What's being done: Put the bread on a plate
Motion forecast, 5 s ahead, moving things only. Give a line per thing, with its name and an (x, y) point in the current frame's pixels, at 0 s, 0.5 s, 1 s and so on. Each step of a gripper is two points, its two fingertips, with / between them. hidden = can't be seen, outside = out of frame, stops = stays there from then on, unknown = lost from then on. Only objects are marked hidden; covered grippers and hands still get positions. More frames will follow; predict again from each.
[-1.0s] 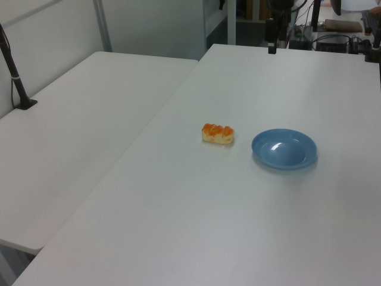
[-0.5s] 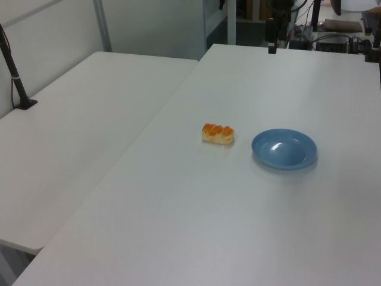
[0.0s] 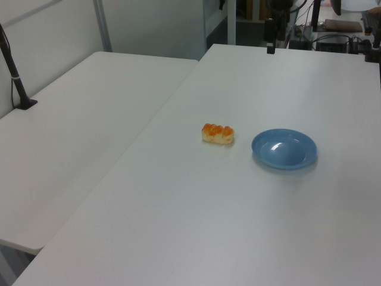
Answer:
orange-topped bread roll: (218, 134) (218, 134) (218, 134) (218, 134) (218, 134) (221, 131) (233, 119) (266, 124) (282, 136) (284, 144) (283, 145)
gripper: (280, 41)/(270, 54) (266, 51)/(256, 63) (244, 81)/(235, 94) (226, 107)/(217, 120) (219, 125)/(209, 138) (215, 134)/(211, 138) (222, 118)/(219, 123) (266, 121)/(263, 127) (279, 139)/(277, 146) (279, 141)/(277, 152) (275, 119)/(271, 134)

